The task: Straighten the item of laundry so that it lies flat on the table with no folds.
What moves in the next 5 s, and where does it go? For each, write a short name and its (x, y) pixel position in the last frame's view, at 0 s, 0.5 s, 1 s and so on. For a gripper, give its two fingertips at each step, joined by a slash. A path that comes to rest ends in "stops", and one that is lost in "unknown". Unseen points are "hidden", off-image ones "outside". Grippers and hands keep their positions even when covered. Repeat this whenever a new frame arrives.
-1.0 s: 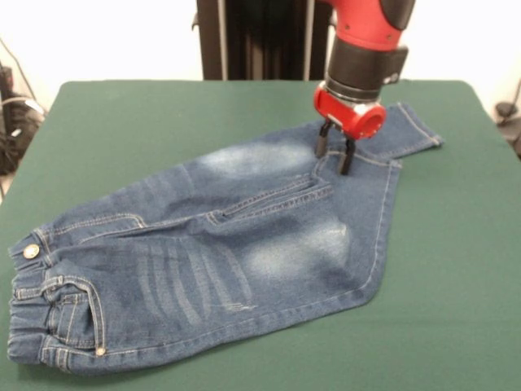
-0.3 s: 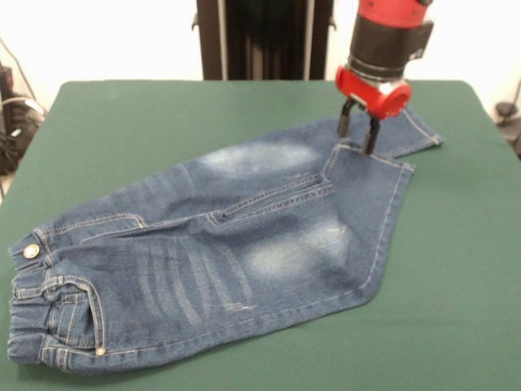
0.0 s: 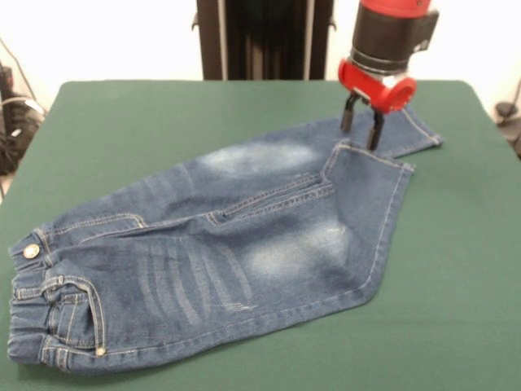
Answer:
blue denim jeans: (221, 244) (221, 244) (222, 244) (222, 244) (223, 244) (224, 244) (228, 243) (236, 242) stops
gripper: (364, 146)/(346, 133) (369, 154)/(350, 140) (368, 185)/(350, 171) (369, 186)/(350, 171) (368, 188)/(352, 172) (386, 201)/(370, 184) (431, 217)/(414, 200) (486, 213)/(465, 197) outside/(510, 176) (515, 167)/(493, 155) (472, 153)/(452, 140)

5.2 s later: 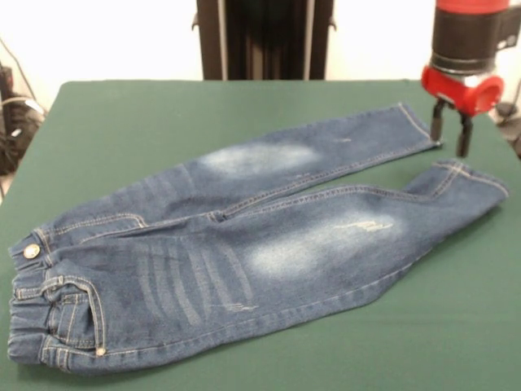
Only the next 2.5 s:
gripper: (453, 155)/(434, 142) (427, 153)/(410, 139) (416, 181)/(399, 166) (409, 200)/(393, 184) stops

